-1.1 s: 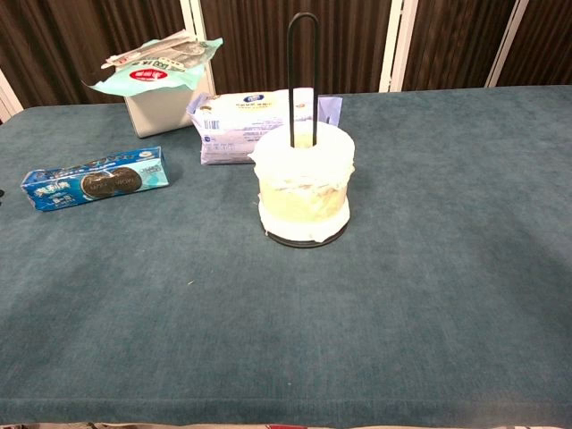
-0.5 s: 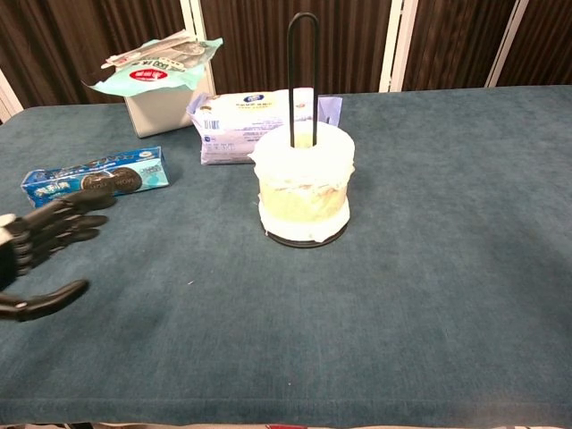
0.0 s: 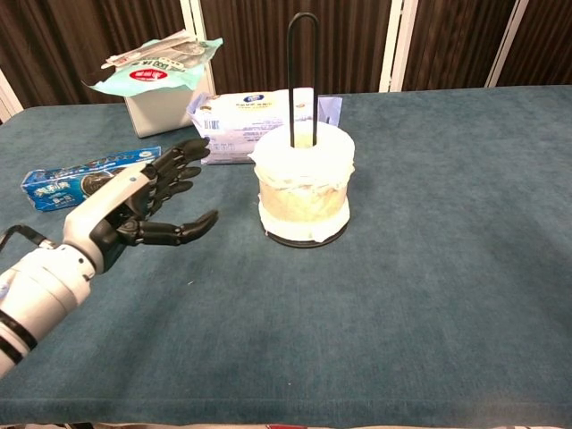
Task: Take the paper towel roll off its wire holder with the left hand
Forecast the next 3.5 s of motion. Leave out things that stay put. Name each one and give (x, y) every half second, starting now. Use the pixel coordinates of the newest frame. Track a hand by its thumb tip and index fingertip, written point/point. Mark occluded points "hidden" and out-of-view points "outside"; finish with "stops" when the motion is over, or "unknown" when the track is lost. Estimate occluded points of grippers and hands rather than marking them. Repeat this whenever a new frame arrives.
white paper towel roll: (304, 182) (304, 182) (308, 183) (310, 185) (316, 125) hidden hidden (151, 171)
black wire holder: (304, 152) (304, 152) (306, 152) (309, 153) (318, 151) (334, 154) (341, 157) (343, 158)
left robot hand: (217, 214)/(209, 140) (286, 183)/(265, 124) (312, 182)/(286, 124) (310, 191)/(287, 132) (313, 130)/(284, 68) outside outside (139, 187)/(125, 108)

